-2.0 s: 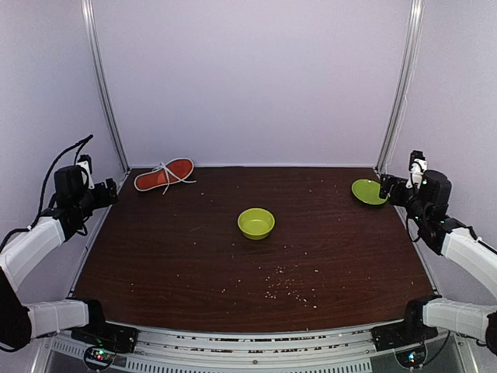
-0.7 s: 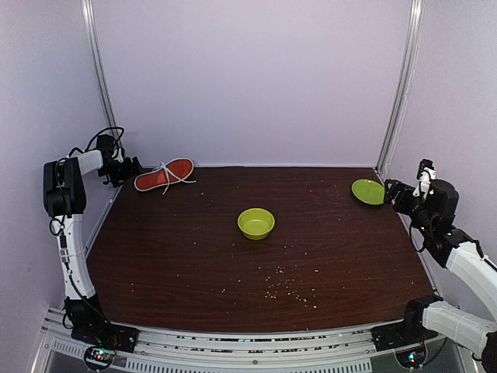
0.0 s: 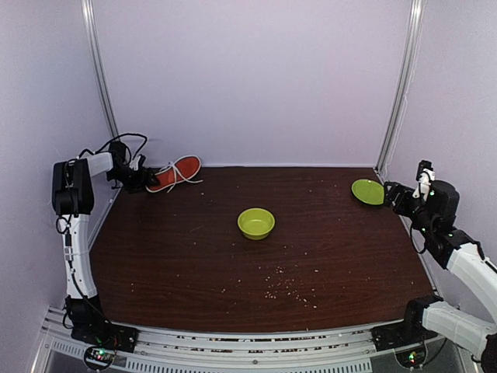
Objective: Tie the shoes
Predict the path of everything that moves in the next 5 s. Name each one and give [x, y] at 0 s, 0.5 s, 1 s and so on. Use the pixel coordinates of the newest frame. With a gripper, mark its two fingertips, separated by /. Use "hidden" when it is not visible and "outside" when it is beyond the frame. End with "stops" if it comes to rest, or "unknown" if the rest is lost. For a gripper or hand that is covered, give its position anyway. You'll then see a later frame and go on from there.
grey sneaker with white laces and red sole: [174, 174] [175, 174] [175, 174] [175, 173] [172, 182] [172, 217] [172, 236] [172, 236] [148, 212] [168, 200] [179, 232]
left gripper: [159, 183]/[151, 173] [155, 179]/[148, 170] [158, 181]/[150, 174] [156, 180]/[151, 175] [153, 190]/[149, 186] [155, 230]/[151, 224] [163, 253]/[156, 244] [170, 254]/[163, 241] [150, 232]/[143, 224] [168, 224]/[158, 216] [176, 259]/[166, 250]
right gripper: [384, 203]/[385, 183] [385, 204]/[387, 183] [387, 205]/[388, 184] [387, 207]/[389, 185] [388, 209]/[389, 187] [386, 209]/[385, 187] [382, 213]/[380, 194] [379, 217]/[376, 197] [380, 215]/[375, 194] [377, 216]/[372, 195] [374, 217]/[369, 196]

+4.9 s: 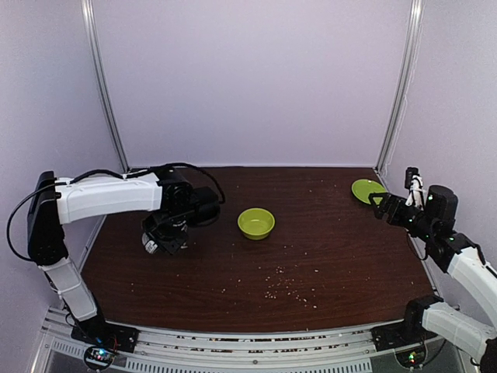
grey sneaker with white laces and red sole: [173, 225] [202, 261] [209, 266] [210, 267] [191, 220] [241, 226] [208, 260] [196, 271] stops
left gripper: [171, 253]/[160, 245] [199, 285]/[190, 275] [215, 269]/[208, 267] [203, 283]/[197, 280] [185, 241]/[178, 239] [213, 252]/[205, 250] [211, 281]/[203, 279] [197, 244]/[191, 238] [195, 235]/[191, 229] [194, 240]/[189, 232] [196, 244]/[203, 235]
right gripper: [375, 216]/[370, 195] [370, 219]/[364, 199] [331, 236]/[315, 215] [291, 261]/[272, 243] [288, 251]/[271, 230] [325, 213]/[318, 191] [299, 260]/[284, 243] [257, 294]/[243, 283] [253, 303]/[238, 291] [246, 303]/[235, 291] [251, 260]/[247, 255]

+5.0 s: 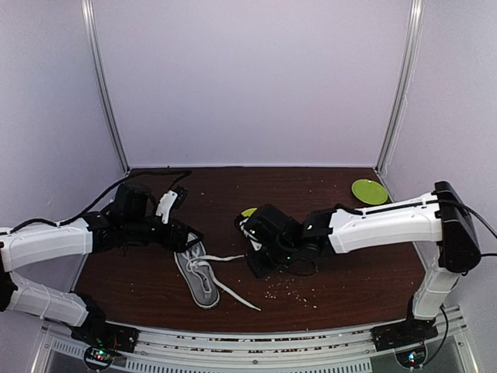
grey sneaker with white laces and red sole: [196, 271] [196, 271] [196, 271] [196, 271] [196, 271] [195, 271] [195, 271] [195, 273] [194, 274] [202, 280] [203, 278]
left gripper: [196, 244]/[203, 235] [209, 253]/[217, 248] [201, 241]/[206, 236] [184, 242]/[185, 239] [184, 248]/[183, 245] [185, 253]/[185, 250] [188, 257]/[187, 254] [195, 252]/[195, 249] [203, 247]/[203, 244] [204, 249]/[205, 246] [209, 252]/[210, 249]
right gripper: [251, 260]/[247, 255] [247, 208]/[244, 204] [236, 203]/[234, 199] [214, 225]/[205, 212] [231, 256]/[220, 244] [236, 281]/[224, 269] [241, 297]/[230, 285] [246, 264]/[239, 256] [252, 232]/[248, 226] [249, 216]/[246, 211] [233, 206]/[230, 202]

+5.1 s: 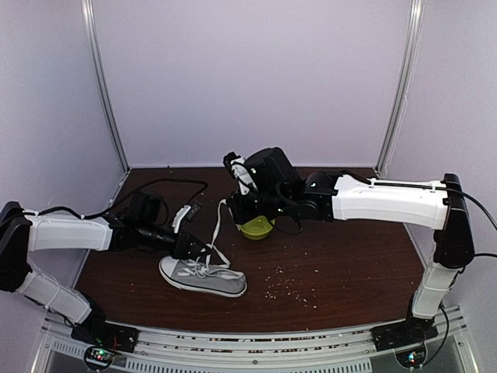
left gripper: [210, 253]/[211, 249] [211, 253]/[211, 250] [209, 253]/[209, 250] [205, 251]/[205, 247] [203, 249]/[203, 246] [202, 249]/[202, 246] [202, 249]/[202, 246] [199, 249]/[199, 246] [196, 249]/[196, 246] stops
right gripper: [229, 204]/[226, 200] [223, 205]/[220, 202] [210, 212]/[207, 209] [230, 234]/[219, 227] [225, 251]/[215, 245] [217, 255]/[212, 251] [215, 245]/[211, 242] [205, 244]/[202, 240] [195, 243]/[192, 239] stops

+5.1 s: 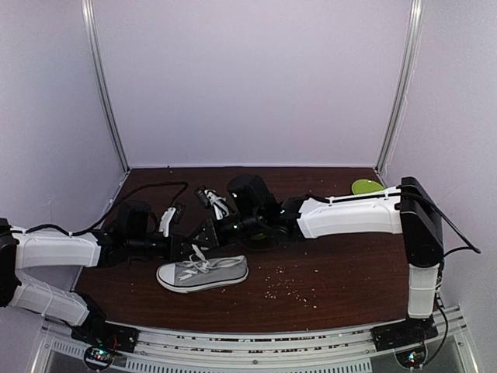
left gripper: [195, 251]/[195, 248] [195, 251]/[195, 248] [194, 252]/[194, 249] [193, 253]/[193, 249] [193, 250]/[193, 247] [196, 250]/[196, 247] [196, 250]/[196, 246] [186, 259]/[189, 252] [184, 257]/[185, 253] stops
right gripper: [192, 243]/[189, 239] [190, 241]/[187, 237] [190, 245]/[186, 242] [192, 252]/[188, 249] [196, 266]/[192, 261] [199, 267]/[193, 262] [199, 266]/[193, 260] [192, 253]/[188, 248] stops

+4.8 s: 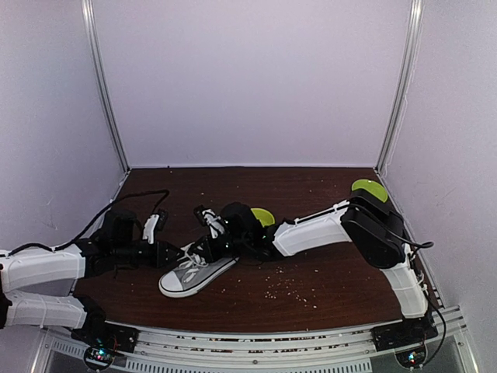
grey sneaker with white laces and red sole: [197, 274] [197, 274] [199, 273] [199, 273] [201, 273] [206, 273] stops
right gripper: [192, 255]/[188, 251] [192, 252]/[189, 247] [212, 247]/[198, 239] [216, 247]/[204, 242] [225, 255]/[211, 254] [231, 266]/[216, 266] [220, 259]/[206, 255] [221, 240]/[208, 235] [221, 252]/[209, 248] [216, 257]/[207, 250] [216, 260]/[208, 252]

